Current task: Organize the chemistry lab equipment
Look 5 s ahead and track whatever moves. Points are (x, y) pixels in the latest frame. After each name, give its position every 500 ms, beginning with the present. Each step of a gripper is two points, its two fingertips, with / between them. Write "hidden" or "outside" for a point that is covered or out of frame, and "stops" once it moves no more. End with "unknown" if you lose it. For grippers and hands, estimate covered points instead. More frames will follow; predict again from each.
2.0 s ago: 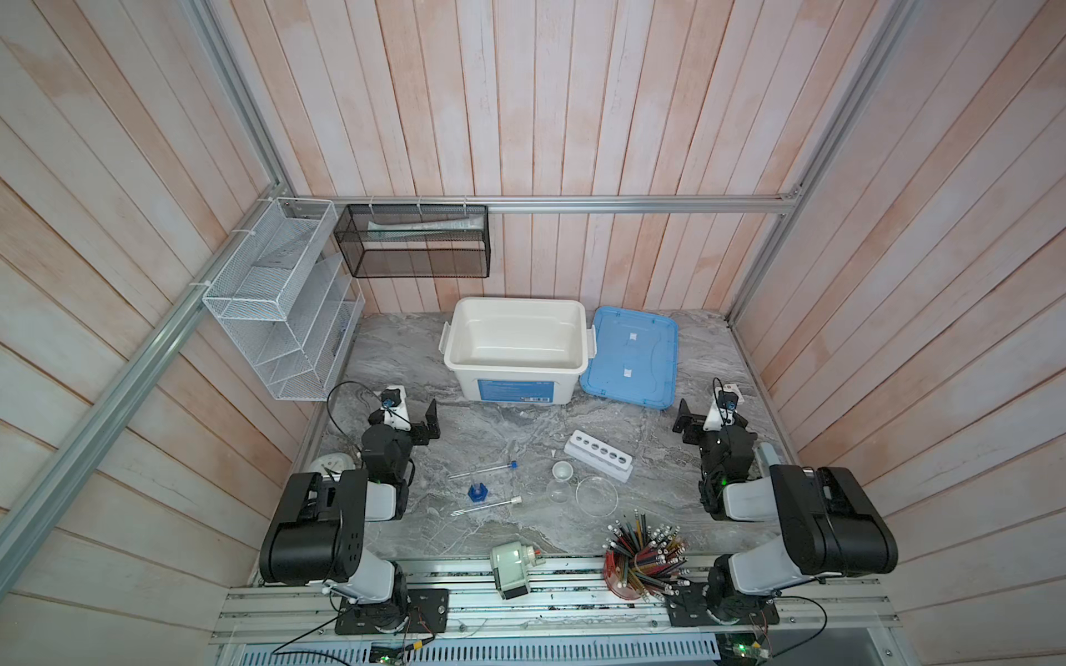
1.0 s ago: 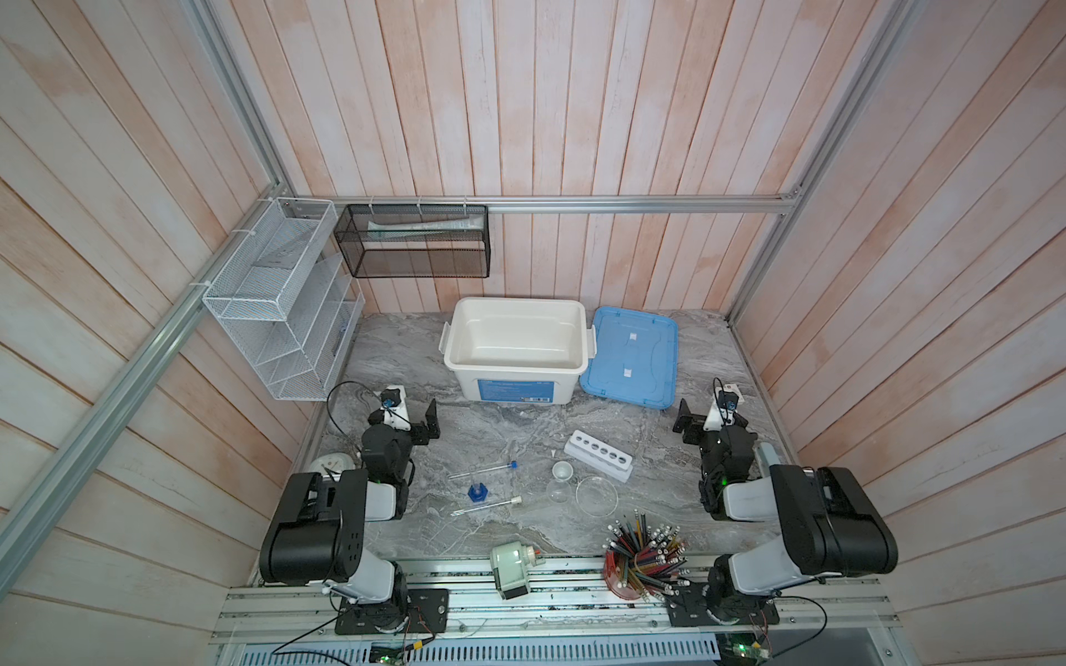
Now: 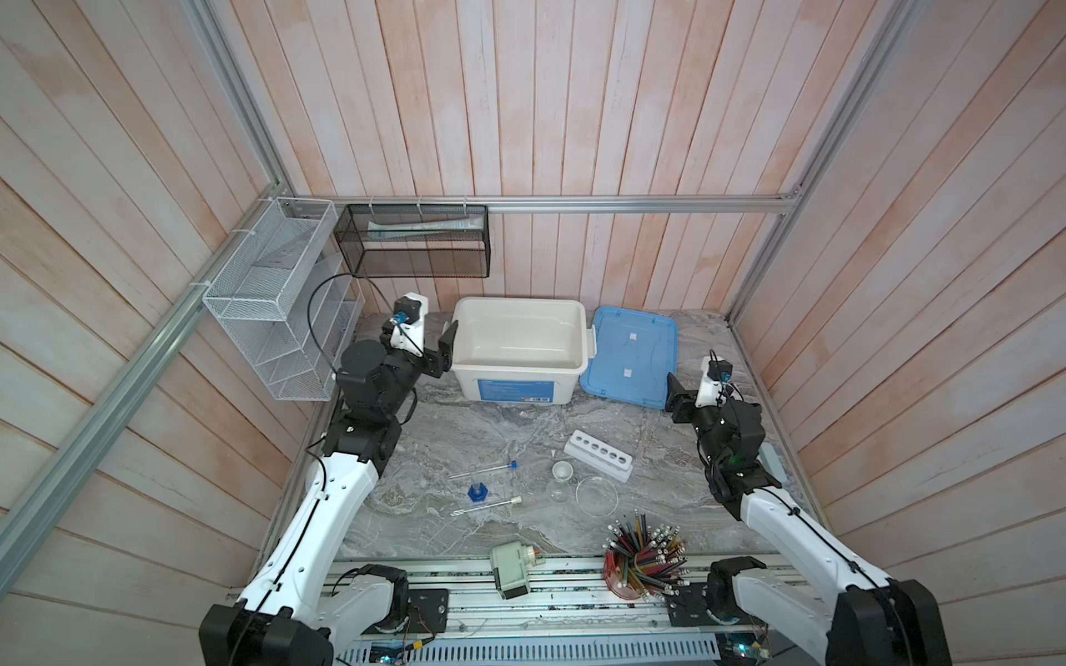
blue-capped test tube: (483, 471) (483, 471) (483, 471) (483, 471) (483, 471) (483, 471) (483, 471) (483, 467) (483, 459) (472, 435) (475, 394)
robot's left gripper: (422, 312)/(457, 324) (468, 383)/(485, 402) (438, 410)/(457, 428) (438, 433)/(452, 455) (454, 456)/(463, 478) (460, 458)/(466, 479) (463, 464)/(467, 481) (466, 467)/(468, 477) (468, 466)/(469, 471) (461, 435)/(463, 440) (458, 401)/(462, 406)
robot's right gripper: (671, 375)/(703, 374) (664, 378)/(695, 375) (655, 382)/(683, 379) (645, 385)/(672, 381) (638, 391)/(662, 386) (636, 392)/(660, 387) (635, 392)/(659, 387) (636, 393)/(659, 389) (637, 392)/(660, 388) (637, 391)/(660, 388) (609, 375)/(631, 366)

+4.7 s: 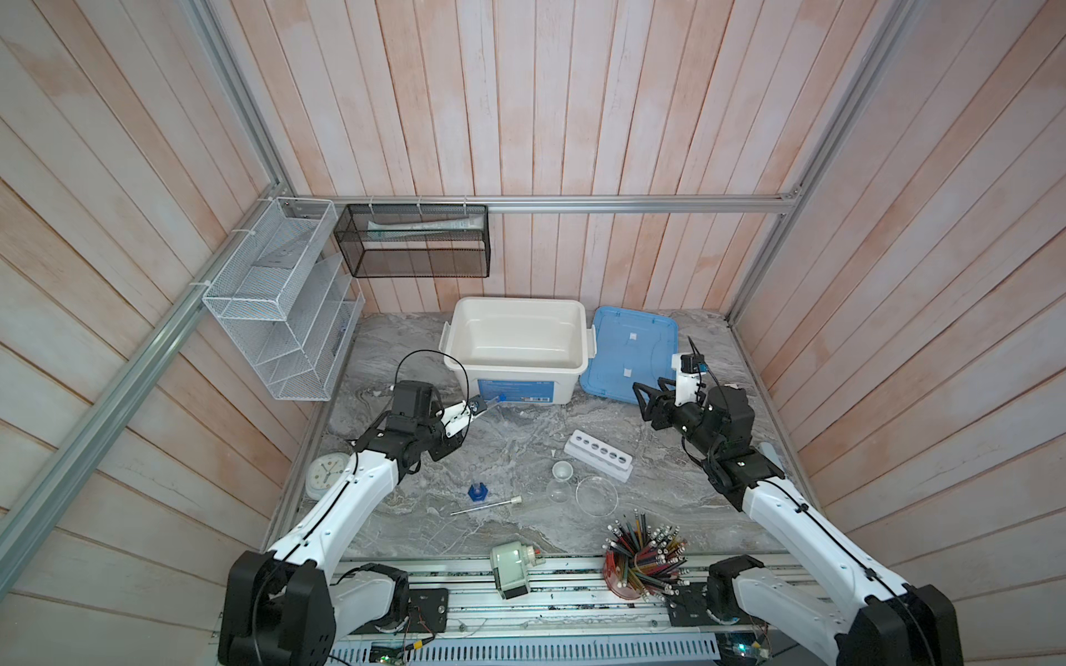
blue-capped test tube: (465, 421) (481, 376) (509, 381) (522, 386) (525, 390) (525, 393) (556, 401) (588, 408) (595, 414) stops
robot's left gripper: (459, 422)/(461, 427) (473, 389)/(477, 394) (508, 398)/(511, 402) (513, 403)/(516, 407) (516, 405)/(518, 410) (515, 402)/(520, 413) (499, 386)/(513, 405) (460, 365)/(490, 381) (443, 363)/(478, 376) stops
robot's right gripper: (635, 385)/(658, 381) (600, 355)/(623, 342) (541, 381)/(557, 360) (530, 381)/(543, 362) (523, 380)/(530, 368) (523, 377)/(526, 371) (541, 369)/(546, 365) (582, 389)/(589, 386) (588, 395)/(595, 393) stops

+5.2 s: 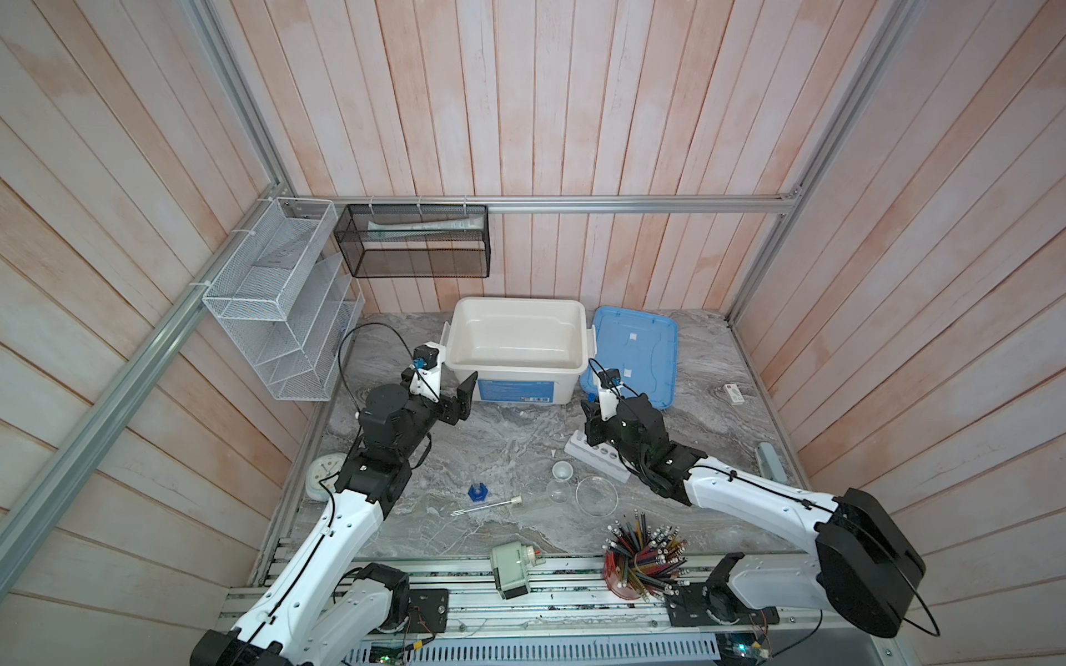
robot's left gripper: (440, 362)/(476, 374) (440, 362)/(476, 374) (440, 362)/(475, 374) (440, 362)/(476, 374) (440, 363)/(475, 375) (440, 363)/(475, 375) (440, 363)/(475, 375) (439, 362)/(475, 375) (442, 369)/(476, 382) (461, 409)/(485, 433) (460, 439)/(482, 463)
robot's right gripper: (582, 401)/(588, 399) (576, 400)/(582, 398) (579, 397)/(586, 395) (597, 398)/(603, 396) (600, 408)/(607, 406) (596, 411)/(603, 409) (592, 415)/(599, 413) (593, 415)/(600, 413) (594, 409)/(612, 404) (609, 374)/(631, 368) (623, 381)/(645, 375)

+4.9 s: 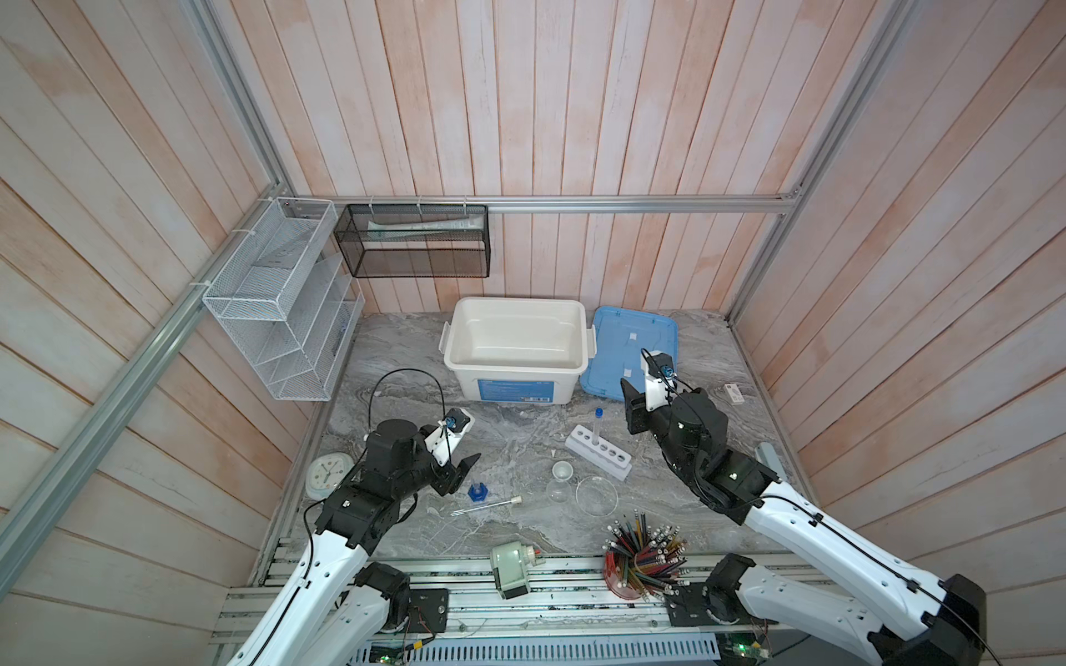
robot's left gripper: (455, 433)/(479, 456) (475, 470)/(487, 498) (481, 467)/(488, 492) (477, 466)/(484, 493) (485, 450)/(493, 480) (474, 491)/(478, 521) (471, 513)/(474, 534) (473, 503)/(478, 520) stops
robot's right gripper: (623, 380)/(644, 374) (625, 391)/(646, 386) (636, 397)/(656, 393) (635, 396)/(655, 392) (634, 397)/(654, 393) (636, 396)/(656, 392) (639, 398)/(658, 395) stops

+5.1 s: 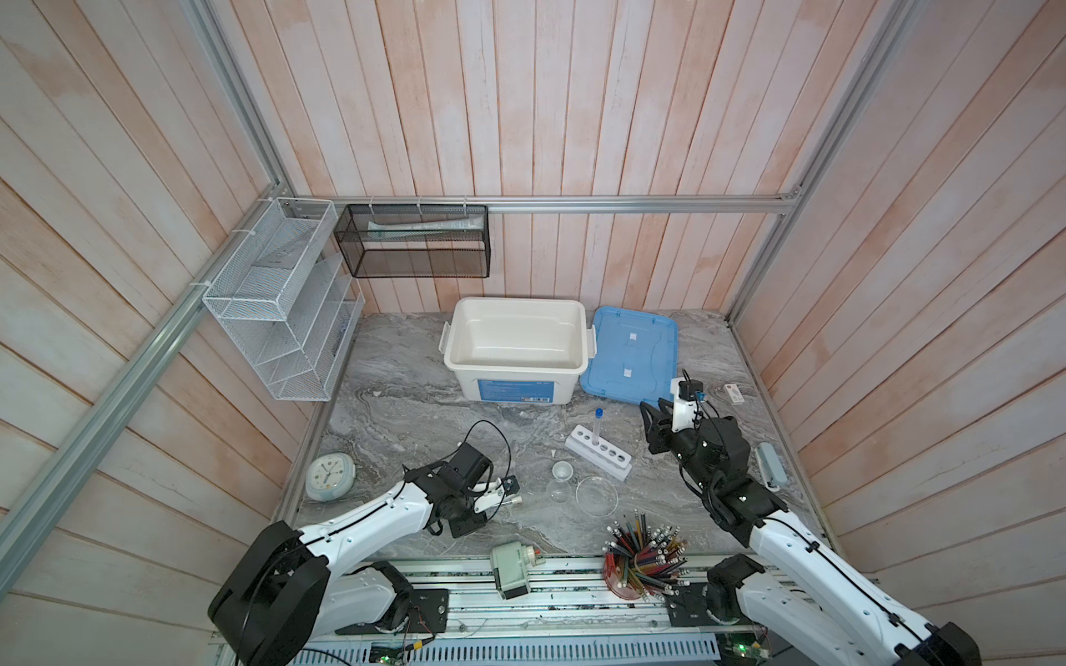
robot's left gripper: (475, 504)/(480, 521) (476, 507)/(480, 519) (481, 511)/(483, 518) (485, 496)/(487, 502) (499, 465)/(503, 473) (496, 475)/(501, 487) (487, 486)/(494, 504) (484, 491)/(491, 509) (485, 496)/(490, 511) stops

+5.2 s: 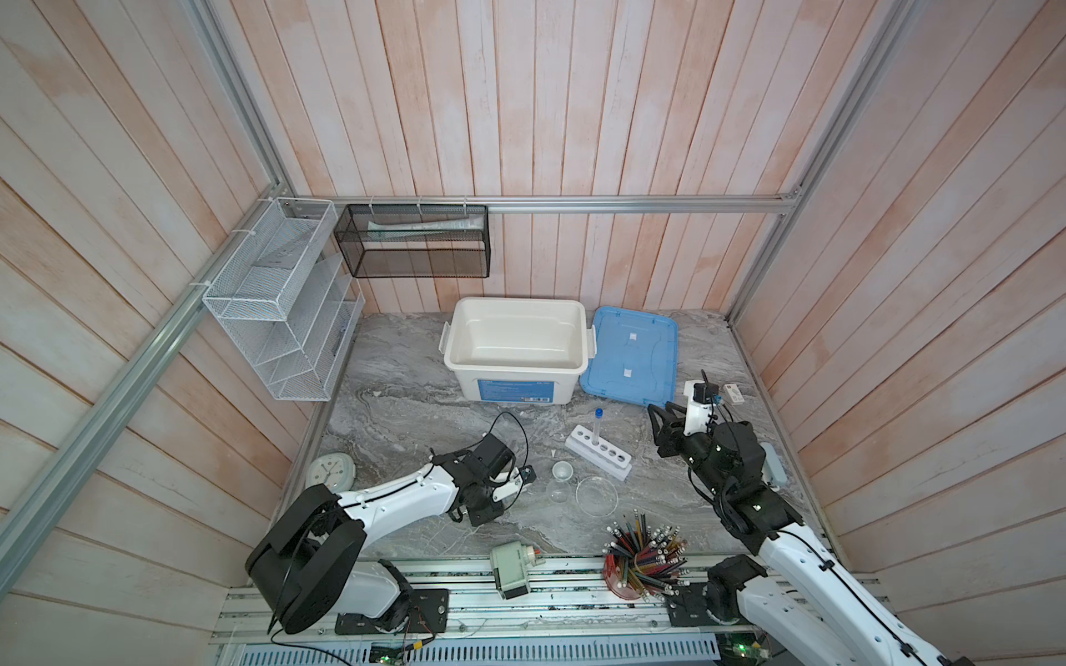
white-capped test tube: (495, 498) (505, 465) (526, 427) (544, 414) (548, 416) (548, 416) (579, 408) (624, 400) (632, 422) (625, 418) (621, 416)
robot's left gripper: (491, 500)/(493, 506) (503, 466)/(506, 472) (522, 430)/(526, 435) (542, 423)/(545, 428) (545, 427)/(548, 432) (547, 425)/(550, 430) (536, 405)/(550, 427) (453, 368)/(481, 376) (436, 375)/(467, 379) stops
robot's right gripper: (651, 405)/(667, 404) (652, 399)/(669, 396) (606, 394)/(620, 383) (560, 412)/(571, 397) (549, 406)/(557, 394) (549, 401)/(552, 396) (558, 390)/(562, 386) (618, 384)/(624, 382) (631, 404)/(637, 404) (621, 399)/(627, 398) (617, 396)/(623, 396)

